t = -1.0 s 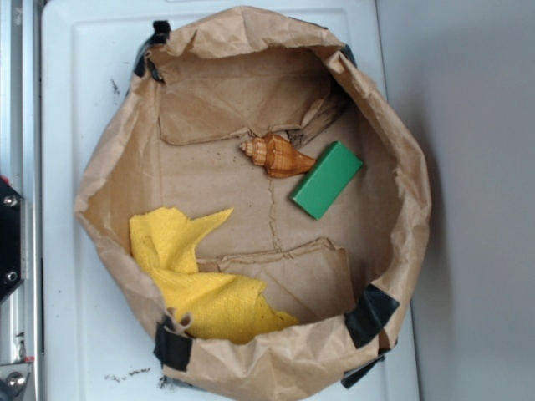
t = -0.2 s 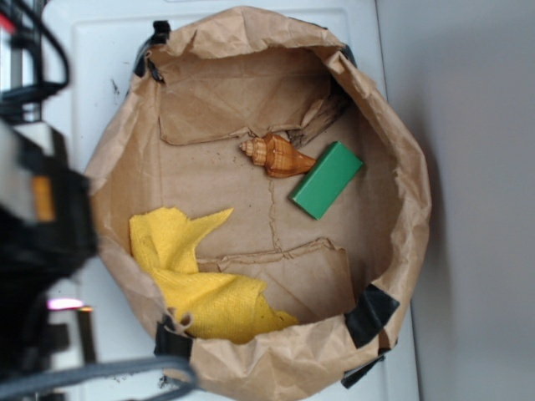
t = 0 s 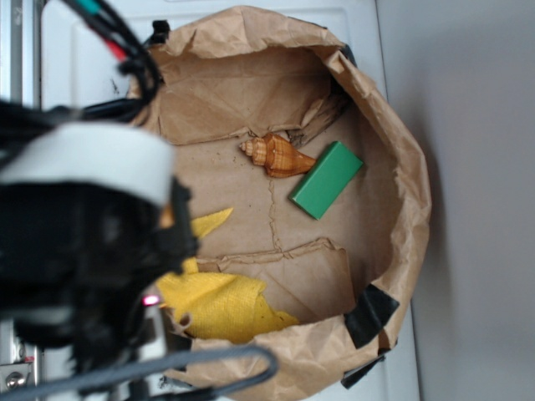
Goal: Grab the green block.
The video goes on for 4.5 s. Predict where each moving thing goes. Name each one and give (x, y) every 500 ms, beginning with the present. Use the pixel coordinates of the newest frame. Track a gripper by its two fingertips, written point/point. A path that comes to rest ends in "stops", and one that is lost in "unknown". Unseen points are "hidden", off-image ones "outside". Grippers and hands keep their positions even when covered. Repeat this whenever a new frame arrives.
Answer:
green block: (326, 180) hidden hidden (326, 180) (326, 180) (326, 180) (326, 180) (337, 178) (348, 176) (357, 175)
robot's right gripper: (126, 187)/(141, 307) (241, 198)/(265, 309) (260, 189)/(285, 294) (237, 156)/(260, 245) (263, 136)/(291, 210) (301, 126)/(331, 196) (313, 133)/(340, 201) (317, 162)/(342, 229) (327, 168)/(346, 215) (329, 167)/(347, 204)

